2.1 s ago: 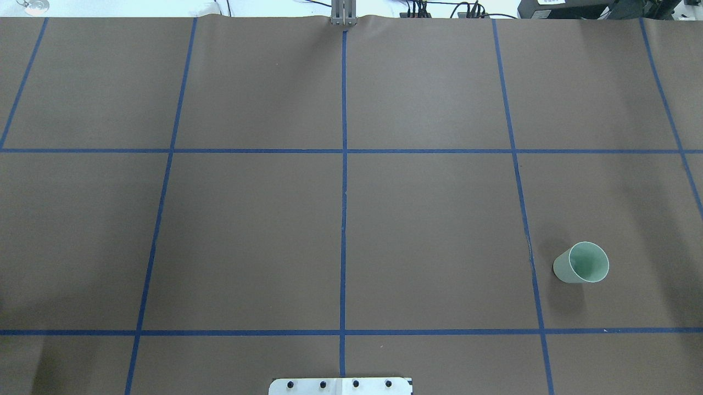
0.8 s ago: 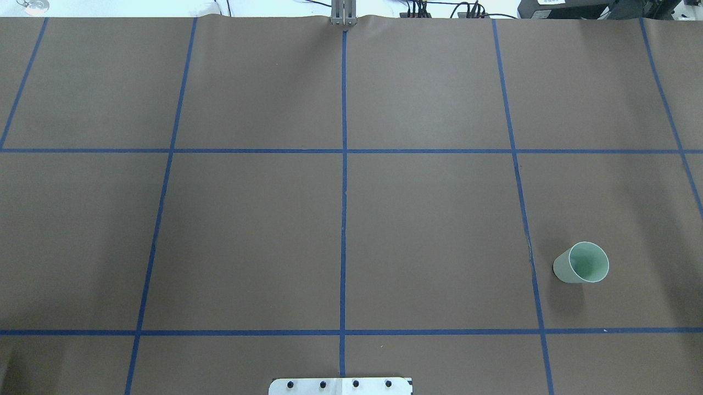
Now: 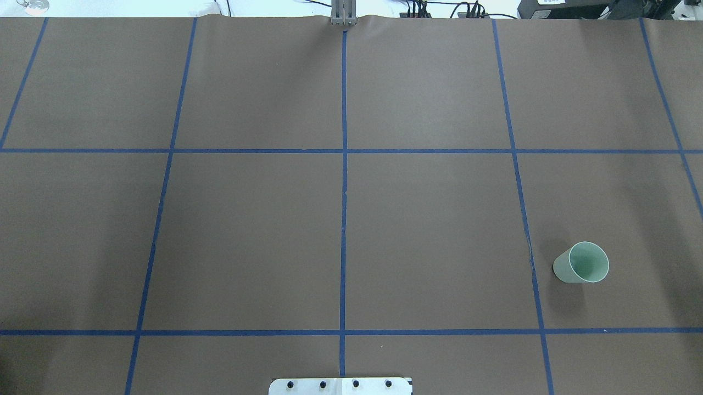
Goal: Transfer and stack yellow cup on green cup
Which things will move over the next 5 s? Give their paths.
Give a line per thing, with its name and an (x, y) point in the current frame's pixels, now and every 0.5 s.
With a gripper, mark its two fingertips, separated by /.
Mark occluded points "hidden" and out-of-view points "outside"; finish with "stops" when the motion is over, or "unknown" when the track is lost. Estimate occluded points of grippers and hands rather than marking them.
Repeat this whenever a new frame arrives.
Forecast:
yellow cup: hidden hidden hidden hidden hidden hidden hidden hidden (187, 61) (259, 98) (295, 155)
robot's left gripper: outside outside outside outside outside outside outside/(10, 5) (82, 17)/(111, 25) (191, 51)/(211, 65) (262, 87)/(278, 104) (303, 146)/(316, 166)
robot's right gripper: outside outside outside outside outside outside outside (683, 122)/outside (630, 115)/(668, 116) (512, 97)/(552, 102) (422, 107)/(463, 113)

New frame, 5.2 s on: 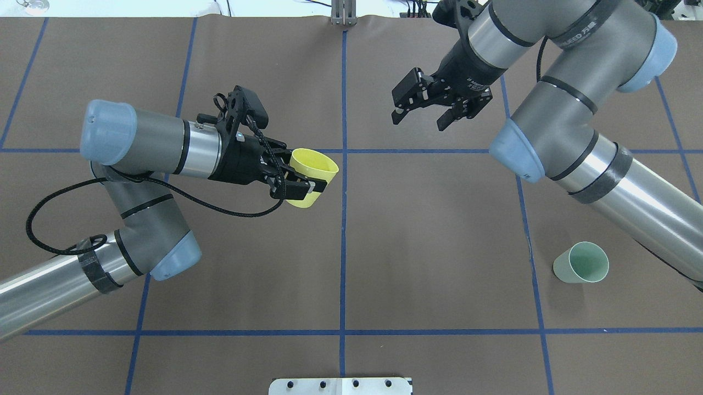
yellow cup: (310, 178) (327, 188) (345, 190) (346, 189) (347, 189) (348, 191) (350, 192) (352, 194) stops
robot's left gripper: (314, 164)/(326, 185) (330, 176)/(341, 199) (349, 177)/(361, 202) (350, 176)/(362, 201) (351, 176)/(362, 200) (351, 177)/(363, 202) (353, 178)/(364, 202) (355, 181)/(366, 206) stops
robot's right gripper: (397, 121)/(438, 127) (365, 146)/(406, 149) (355, 149)/(395, 154) (367, 159)/(404, 164) (366, 166)/(402, 172) (361, 175)/(395, 179) (358, 182)/(389, 185) (362, 185)/(382, 187) (361, 189)/(378, 190) (364, 192)/(373, 192) (369, 192)/(370, 192)

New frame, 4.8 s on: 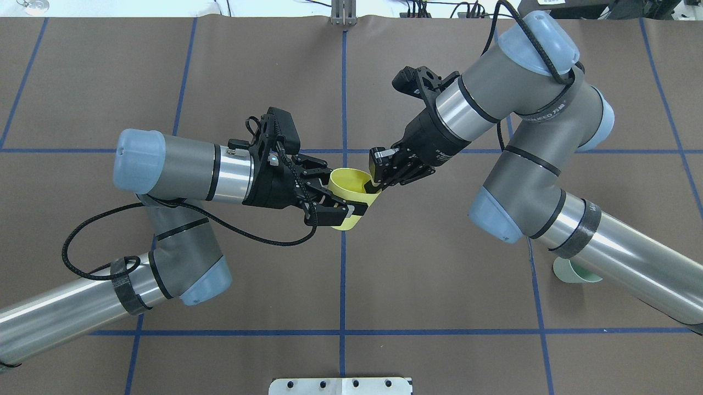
yellow cup: (353, 198) (358, 200) (388, 176) (422, 150) (458, 127) (509, 128) (549, 149) (584, 175) (610, 198) (605, 217) (599, 228)
robot's left gripper: (356, 184)/(367, 209) (361, 186)/(373, 213) (356, 182)/(371, 218) (352, 178)/(368, 211) (308, 143)/(329, 169) (259, 120)/(285, 139) (203, 91)/(232, 105) (124, 62)/(159, 78) outside/(32, 69) outside outside
robot's right gripper: (368, 192)/(370, 192) (370, 192)/(372, 192) (378, 195)/(380, 195) (417, 175)/(419, 175) (474, 123)/(476, 124) (525, 119)/(527, 119) (567, 140)/(569, 140) (601, 166)/(603, 165) (627, 187)/(629, 186) (621, 206)/(622, 206) (613, 220)/(614, 219)

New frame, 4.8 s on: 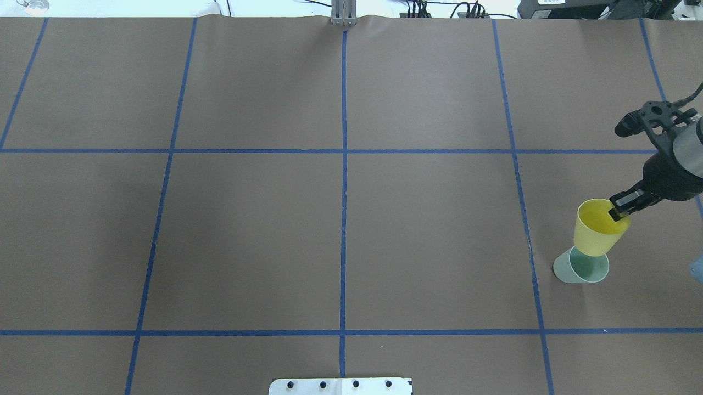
yellow cup: (600, 226) (598, 232) (597, 237) (594, 244) (589, 252) (584, 257) stops
robot's right gripper: (614, 215)/(616, 215) (611, 225)/(612, 224) (608, 230)/(610, 229) (610, 231)/(611, 230) (611, 230)/(612, 229) (601, 233)/(622, 225) (616, 207)/(660, 195) outside outside outside outside

